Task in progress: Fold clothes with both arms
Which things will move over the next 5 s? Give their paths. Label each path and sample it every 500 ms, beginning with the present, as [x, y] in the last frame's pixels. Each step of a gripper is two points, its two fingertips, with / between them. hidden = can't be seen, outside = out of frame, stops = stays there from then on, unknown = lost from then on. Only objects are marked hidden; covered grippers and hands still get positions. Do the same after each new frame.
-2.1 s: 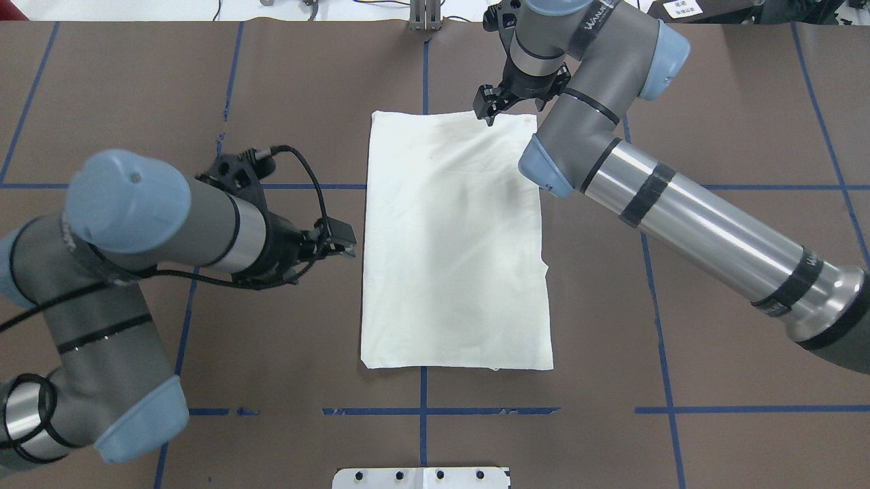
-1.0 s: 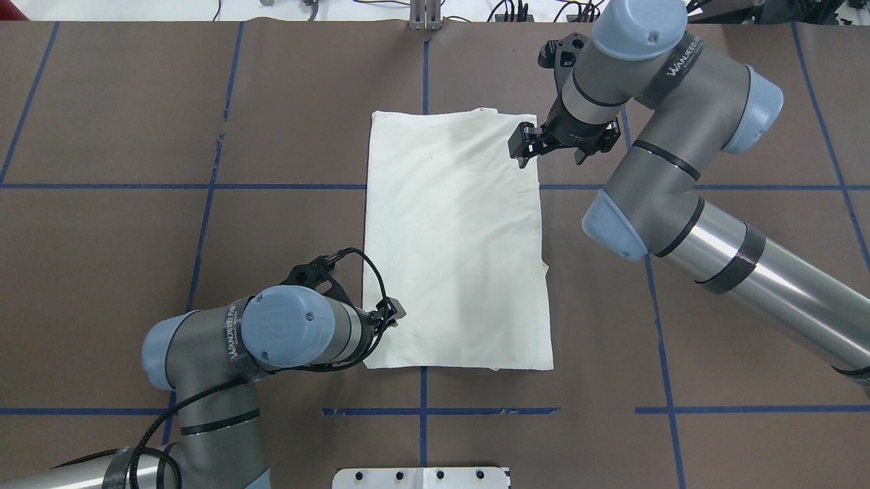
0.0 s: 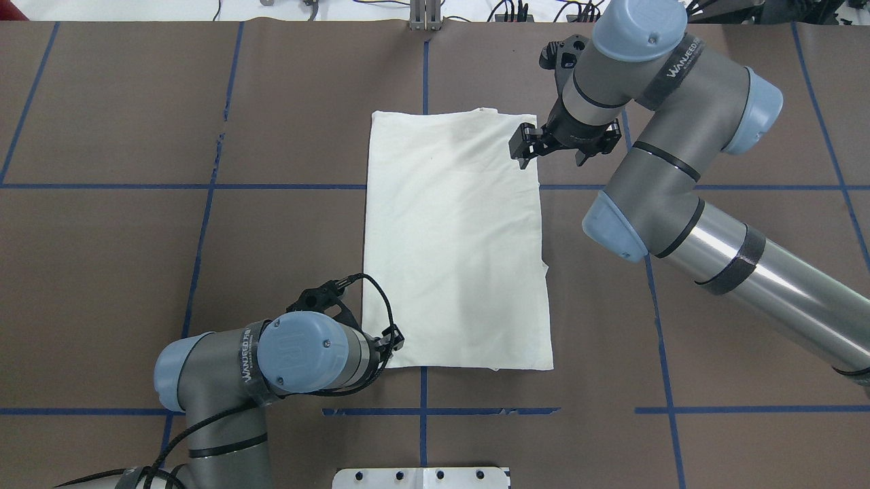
robot's left gripper: [359, 369]/[388, 351] [359, 365]/[384, 349] [358, 357]/[382, 341] [358, 356]/[382, 340] [360, 360]/[383, 345] [361, 356]/[381, 343] [370, 349]/[372, 348] [374, 351]/[374, 350] stops
robot's right gripper: [523, 165]/[575, 162] [524, 165]/[575, 162] [524, 165]/[575, 162] [525, 166]/[577, 163] [526, 166]/[577, 163] [527, 165]/[578, 162] [528, 166]/[580, 163] [524, 180]/[576, 182] [496, 267]/[548, 286] [499, 336]/[546, 364] [501, 350]/[548, 377]

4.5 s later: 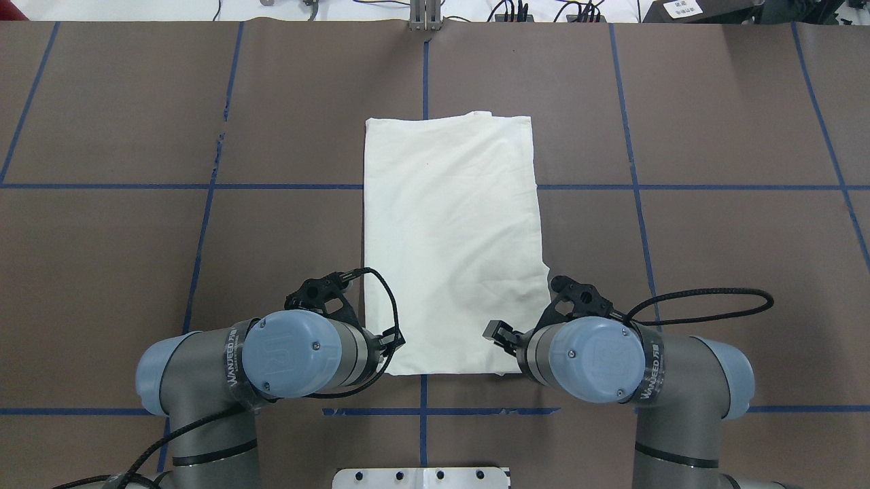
white folded shirt: [454, 249] [454, 249] [454, 249] [454, 249] [454, 249] [453, 249] [449, 254] [426, 294] [416, 311] [421, 267] [422, 246]
robot's left gripper: [376, 355]/[377, 355] [376, 356]/[378, 356] [376, 356]/[377, 356] [376, 357]/[378, 356] [376, 357]/[377, 356] [377, 357]/[378, 356] [377, 362]/[378, 362] [372, 426]/[373, 425] [348, 421]/[349, 421] [351, 300]/[352, 299] [329, 207]/[329, 207]
robot's right gripper: [499, 339]/[546, 366] [502, 349]/[548, 376] [506, 341]/[551, 368] [507, 343]/[550, 369] [513, 349]/[530, 359] [511, 345]/[512, 346] [500, 342]/[501, 342] [490, 383]/[492, 384] [476, 369]/[477, 370] [468, 253]/[469, 254] [457, 182]/[458, 183]

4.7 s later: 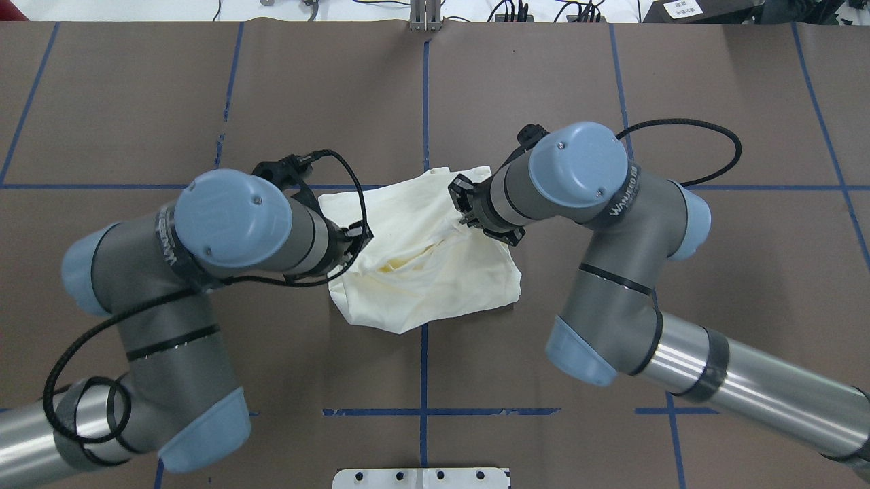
white folded shirt: [423, 251] [422, 243] [422, 235] [421, 226] [422, 225] [423, 226] [423, 228] stops
robot's left gripper: [344, 256]/[345, 255] [333, 198]/[334, 198] [325, 185]/[352, 171] [308, 185]/[354, 164] [332, 218]/[369, 198] [353, 231]/[387, 212] [377, 272]/[410, 255] [365, 309]/[399, 293] [326, 315]/[359, 301] [200, 205]/[235, 198] outside/[42, 94]
robot's right gripper: [464, 220]/[465, 221] [459, 171]/[460, 172] [460, 157]/[475, 171] [467, 131]/[507, 161] [515, 114]/[562, 138] [545, 104]/[596, 123] [551, 98]/[603, 118] [553, 97]/[605, 117] [570, 96]/[622, 115] [650, 111]/[705, 121] [790, 130]/[848, 124]

